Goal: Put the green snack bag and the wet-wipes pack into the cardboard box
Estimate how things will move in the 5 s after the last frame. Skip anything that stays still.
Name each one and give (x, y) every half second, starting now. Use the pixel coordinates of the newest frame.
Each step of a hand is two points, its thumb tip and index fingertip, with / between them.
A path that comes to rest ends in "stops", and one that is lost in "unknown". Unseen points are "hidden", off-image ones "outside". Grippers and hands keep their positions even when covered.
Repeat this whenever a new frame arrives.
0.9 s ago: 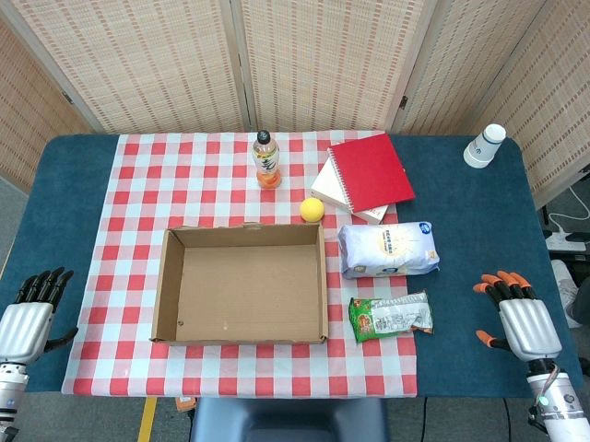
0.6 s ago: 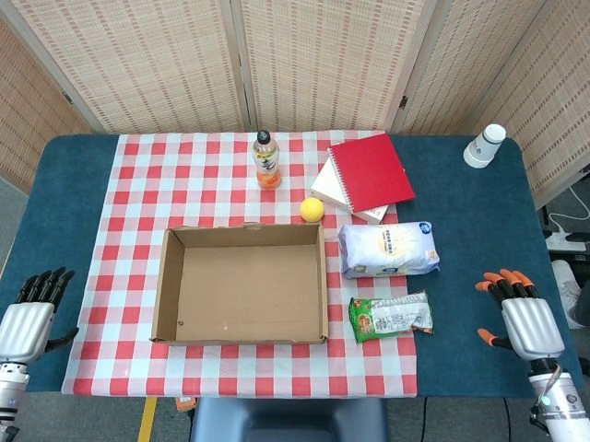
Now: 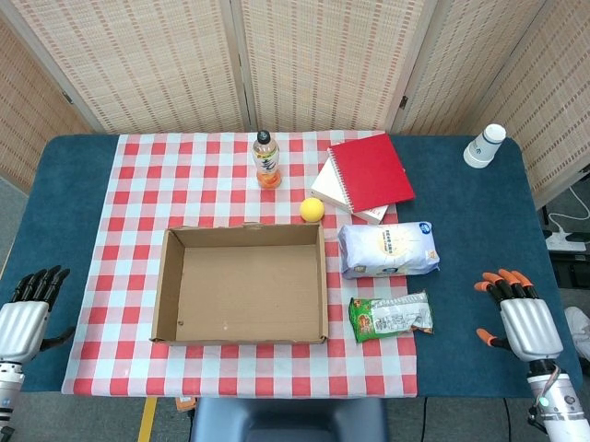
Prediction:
green snack bag: (390, 317) (390, 317) (390, 317) (390, 317) (390, 317) (390, 317) (388, 310) (381, 305) (330, 280) (265, 275) (262, 289)
left robot hand: (75, 328)/(68, 270) (72, 321)/(62, 263) (70, 321)/(60, 264) (69, 321)/(58, 264) (68, 321)/(56, 263) (65, 320)/(52, 263) (65, 320)/(52, 263) (65, 320)/(52, 263) (65, 322)/(53, 264) (64, 321)/(53, 263) (59, 319)/(45, 262)
right robot hand: (478, 331)/(476, 286) (478, 330)/(476, 286) (462, 332)/(455, 286) (433, 329)/(427, 283) (417, 330)/(407, 286) (407, 329)/(396, 292) (409, 329)/(400, 299) (409, 324)/(397, 294) (367, 294)/(345, 263) (301, 281)/(273, 252) (277, 281)/(235, 234)

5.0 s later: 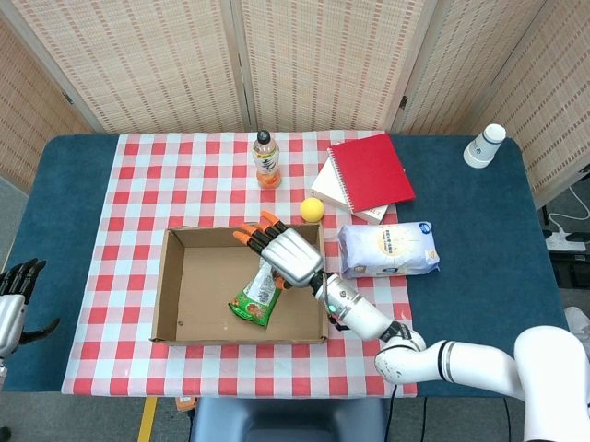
white wet-wipes pack: (388, 250) (388, 250) (388, 250) (388, 250) (388, 250) (387, 251) (351, 228) (295, 231) (247, 262) (242, 274) (236, 283)
right robot hand: (277, 281)/(235, 234) (352, 267)/(316, 210) (410, 264)/(386, 203) (406, 271)/(384, 214) (394, 274)/(372, 221) (395, 270)/(376, 228) (361, 251)/(339, 204) (310, 256)/(283, 206) (264, 284)/(234, 237) (261, 294)/(223, 239) (273, 279)/(235, 220)

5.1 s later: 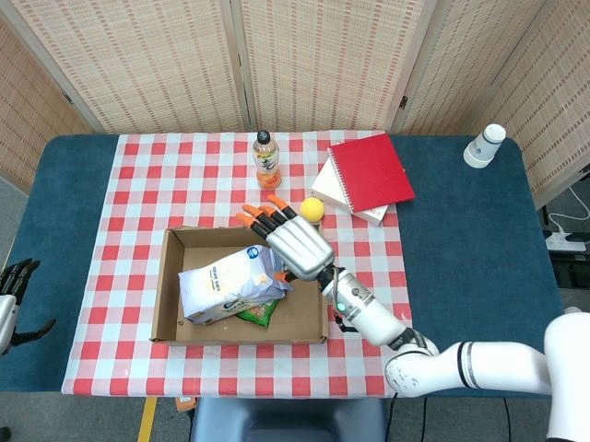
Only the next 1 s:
right robot hand: (276, 275)/(238, 215) (413, 251)/(404, 183) (500, 294)/(500, 231)

